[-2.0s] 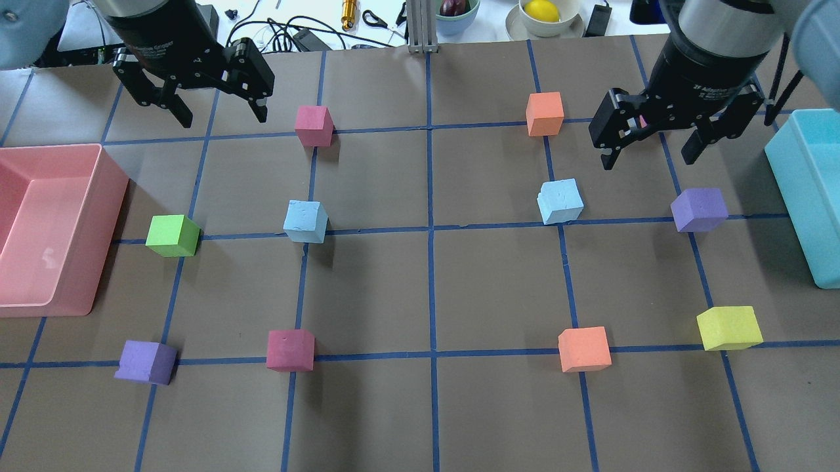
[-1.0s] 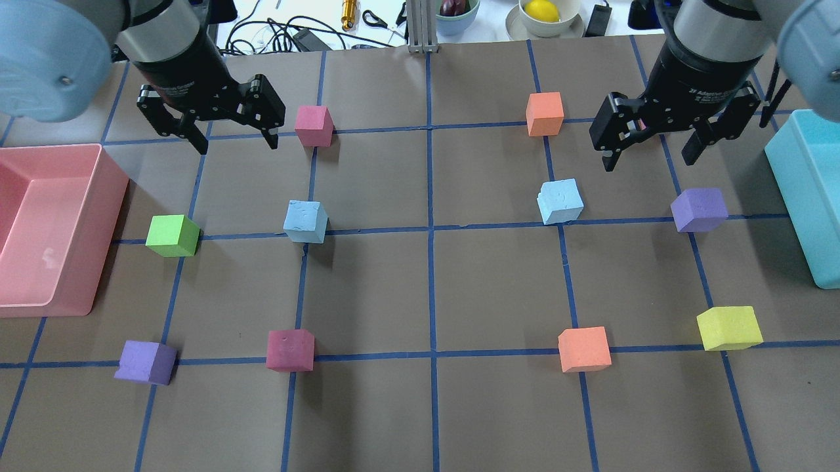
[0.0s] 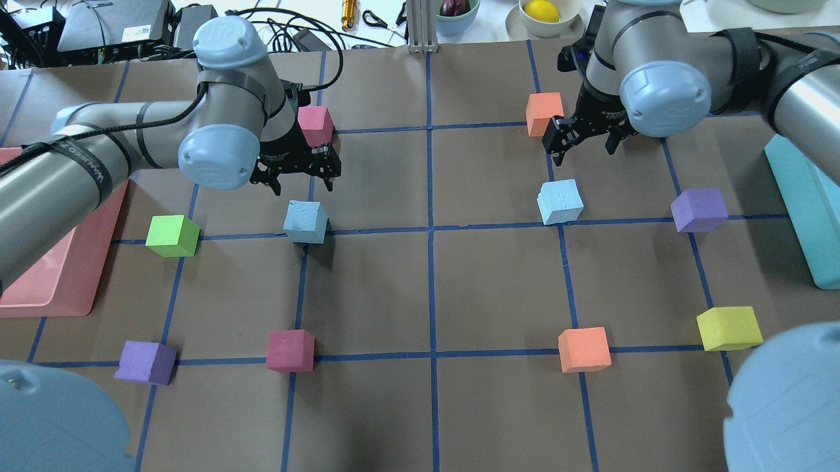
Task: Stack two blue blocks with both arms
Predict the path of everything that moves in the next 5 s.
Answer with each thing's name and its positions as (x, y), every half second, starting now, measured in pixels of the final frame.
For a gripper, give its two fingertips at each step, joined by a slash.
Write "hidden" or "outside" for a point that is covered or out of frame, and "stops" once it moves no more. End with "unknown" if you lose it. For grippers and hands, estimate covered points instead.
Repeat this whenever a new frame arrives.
light blue block: (306, 222) (306, 222) (306, 222) (306, 222) (310, 218) (312, 210) (312, 205) (309, 201) (309, 197) (310, 194) (316, 189)
light blue block: (559, 201) (559, 201) (559, 201) (560, 201) (539, 186) (494, 159) (458, 152) (440, 160) (432, 168) (427, 173) (427, 173)
robot's left gripper: (281, 190)/(328, 185) (279, 216)/(325, 215) (283, 220)/(328, 219) (290, 224)/(328, 223) (303, 220)/(330, 219) (303, 212)/(330, 210) (301, 206)/(328, 204) (299, 203)/(326, 201) (298, 197)/(325, 195) (300, 195)/(328, 193) (307, 182)/(335, 178)
robot's right gripper: (560, 160)/(609, 150) (550, 180)/(594, 170) (542, 197)/(586, 190) (544, 202)/(580, 196) (543, 182)/(568, 178) (491, 151)/(516, 151) (443, 150)/(467, 151) (425, 163)/(449, 165) (422, 170)/(445, 172) (411, 169)/(445, 172) (418, 140)/(464, 144)

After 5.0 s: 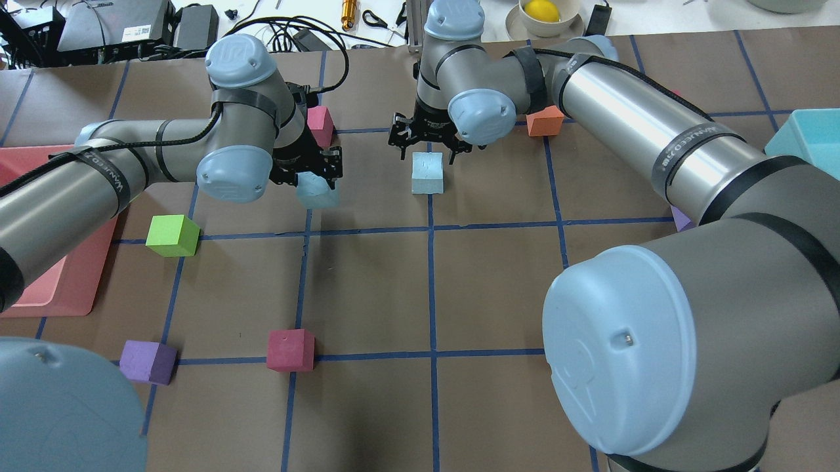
light blue block: (316, 189) (359, 157) (401, 144) (414, 147) (421, 154) stops
robot's left gripper: (308, 181)/(335, 177) (345, 161)/(372, 155) (387, 143)/(414, 138) (405, 152)/(432, 148) (407, 159)/(434, 155) (409, 157)/(436, 153) (410, 158)/(438, 154) (402, 144)/(447, 135) (324, 94)/(377, 88) (214, 97)/(270, 95) (191, 141)/(252, 140)
robot's right gripper: (421, 138)/(467, 142) (504, 116)/(560, 117) (581, 151)/(645, 151) (600, 168)/(669, 166) stops

